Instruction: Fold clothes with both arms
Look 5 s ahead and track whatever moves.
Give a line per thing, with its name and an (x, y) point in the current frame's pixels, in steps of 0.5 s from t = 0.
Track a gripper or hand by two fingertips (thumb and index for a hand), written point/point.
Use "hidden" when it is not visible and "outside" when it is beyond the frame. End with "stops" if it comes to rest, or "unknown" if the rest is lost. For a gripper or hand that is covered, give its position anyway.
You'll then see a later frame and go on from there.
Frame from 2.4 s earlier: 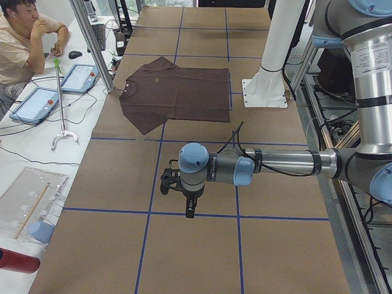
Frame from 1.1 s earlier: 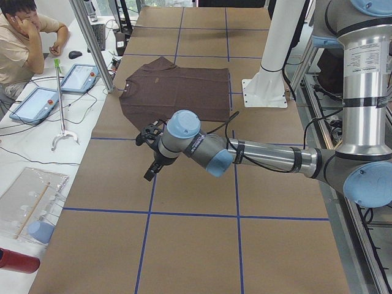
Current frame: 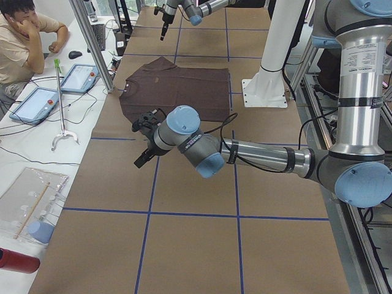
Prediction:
hand on the left: (20, 24)/(16, 19) (19, 24)/(14, 19) (18, 24)/(13, 20) (18, 24)/(13, 20) (18, 24)/(13, 20) (19, 25)/(16, 21) (30, 25)/(34, 23) (28, 26)/(31, 23) (29, 25)/(32, 23) (30, 24)/(33, 22) (20, 23)/(17, 25)
robot's left gripper: (139, 164)/(155, 150) (139, 164)/(155, 150) (139, 164)/(155, 150) (139, 165)/(155, 150) (139, 165)/(155, 151) (140, 166)/(156, 151) (140, 167)/(156, 152) (140, 167)/(156, 153) (140, 167)/(156, 153) (139, 163)/(155, 149) (135, 153)/(148, 138)
robot's right gripper: (161, 39)/(162, 35) (160, 53)/(161, 50) (161, 58)/(162, 54) (162, 59)/(163, 55) (162, 59)/(163, 56) (161, 60)/(162, 57) (159, 59)/(159, 59) (156, 63)/(156, 63) (155, 73)/(156, 72) (153, 69)/(157, 63) (158, 44)/(158, 38)

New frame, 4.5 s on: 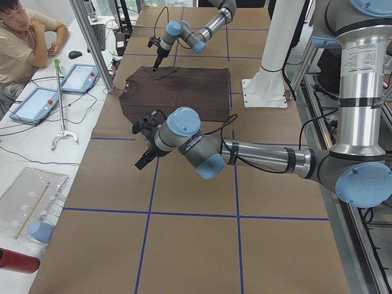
hand on the left: (31, 24)/(34, 22) (20, 23)/(18, 25) (16, 23)/(11, 27) (14, 25)/(9, 28) (13, 25)/(8, 28) (13, 24)/(7, 28) (13, 24)/(7, 28) (12, 24)/(6, 26) (11, 24)/(5, 25) stops
hand on the right: (49, 50)/(50, 54) (49, 49)/(50, 53) (49, 49)/(50, 52) (49, 49)/(51, 53) (47, 47)/(48, 52) (45, 43)/(45, 49) (43, 46)/(43, 51) (44, 47)/(45, 52) (46, 46)/(47, 51) stops
robot's left gripper: (139, 164)/(155, 149) (135, 154)/(149, 139) (136, 135)/(142, 122) (138, 129)/(140, 119) (139, 133)/(141, 125) (141, 135)/(143, 128) (143, 136)/(144, 129) (143, 132)/(143, 132) (143, 119)/(143, 118) (149, 104)/(149, 104) (150, 105)/(150, 101)
robot's right gripper: (153, 70)/(157, 64) (157, 45)/(158, 39) (167, 24)/(166, 19) (172, 18)/(170, 13) stops

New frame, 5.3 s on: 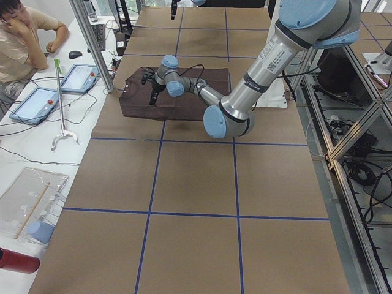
robot's left gripper: (150, 104)/(152, 96) (168, 100)/(172, 88) (196, 103)/(197, 90) (213, 116)/(214, 104) (223, 122)/(223, 114) (228, 123)/(227, 116) (228, 120)/(228, 120) (228, 118)/(228, 118) (226, 117)/(226, 117) stops
robot's right gripper: (172, 21)/(171, 16) (185, 32)/(186, 28) (208, 48)/(210, 44) (219, 55)/(220, 51) (219, 56)/(221, 51) (219, 56)/(221, 51) (219, 56)/(221, 51) (220, 57)/(222, 53) (224, 62)/(226, 58) (225, 67)/(227, 64) (227, 69)/(228, 67)

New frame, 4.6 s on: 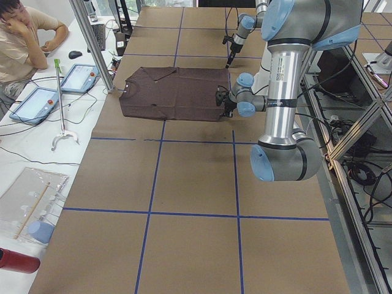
dark brown T-shirt: (176, 94) (176, 94) (176, 94) (178, 94) (185, 92) (192, 90) (187, 90) (179, 91) (176, 92) (175, 93) (174, 95)
hand on the left: (10, 23)/(3, 21) (10, 23)/(3, 21) (10, 23)/(3, 21) (10, 23)/(3, 22) (10, 23)/(3, 22) (10, 23)/(3, 22) (10, 24)/(3, 23) (10, 24)/(4, 23) (10, 24)/(4, 23) (14, 24)/(8, 23) (18, 24)/(13, 22)
robot's left gripper: (223, 116)/(223, 115) (223, 116)/(223, 116) (223, 116)/(223, 116) (223, 116)/(223, 115) (231, 98)/(231, 98) (237, 80)/(237, 79) (204, 81)/(204, 81) (173, 89)/(173, 89) (155, 102)/(155, 102) (149, 113)/(149, 113) (149, 117)/(150, 115)
robot's right gripper: (225, 68)/(227, 65) (227, 70)/(228, 67) (228, 70)/(228, 70) (226, 69)/(226, 69) (228, 54)/(228, 54) (230, 36)/(230, 36) (208, 36)/(208, 36) (181, 41)/(181, 41) (164, 56)/(164, 56) (160, 64)/(160, 64) (160, 66)/(161, 65)

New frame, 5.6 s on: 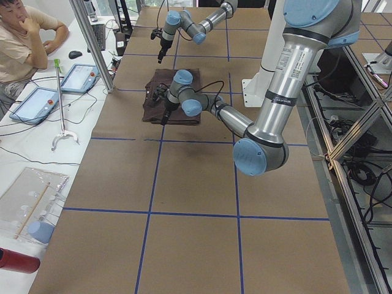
dark brown T-shirt: (173, 97) (173, 97) (173, 97) (173, 97) (173, 97) (168, 106) (156, 111) (146, 115) stops
hand on the left: (23, 24)/(19, 21) (22, 23)/(19, 19) (21, 22)/(19, 17) (16, 20)/(13, 12) (12, 18)/(16, 8) (13, 19)/(15, 9) (13, 20)/(14, 11) (12, 21)/(13, 12) (11, 18)/(14, 11) (10, 15)/(15, 9) (9, 13)/(16, 7)
robot's left gripper: (161, 124)/(165, 114) (186, 125)/(187, 115) (194, 124)/(194, 117) (196, 123)/(196, 118) (196, 121)/(196, 121) (176, 131)/(176, 130) (132, 136)/(132, 136) (112, 138)/(112, 137) (111, 136)/(118, 127) (113, 135)/(121, 125) (113, 136)/(121, 125)
robot's right gripper: (159, 64)/(163, 57) (160, 62)/(164, 56) (160, 62)/(164, 55) (161, 62)/(165, 55) (161, 61)/(165, 55) (161, 61)/(165, 54) (162, 60)/(166, 54) (167, 59)/(170, 53) (161, 69)/(166, 63) (155, 84)/(160, 79) (154, 93)/(159, 87)

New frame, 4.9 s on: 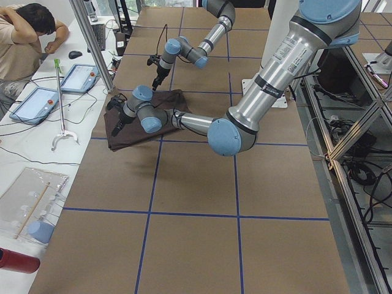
dark brown T-shirt: (145, 118) (145, 118) (145, 118) (145, 118) (145, 117) (146, 116) (155, 111) (164, 105) (170, 101) (175, 97) (179, 94)
hand on the left: (9, 13)/(16, 7) outside outside outside outside outside outside outside outside outside (6, 17)/(1, 17)
robot's left gripper: (113, 136)/(121, 125) (113, 137)/(121, 126) (114, 138)/(122, 128) (114, 138)/(122, 128) (114, 139)/(121, 128) (114, 139)/(122, 128) (114, 138)/(122, 128) (114, 134)/(122, 123) (115, 131)/(124, 121) (127, 128)/(134, 116) (172, 117)/(175, 103)
robot's right gripper: (154, 92)/(159, 86) (156, 95)/(159, 89) (157, 95)/(159, 90) (158, 95)/(160, 91) (159, 95)/(161, 92) (160, 94)/(160, 94) (160, 91)/(160, 91) (176, 82)/(176, 82) (198, 74)/(198, 74) (204, 71)/(204, 68) (209, 64)/(209, 59)

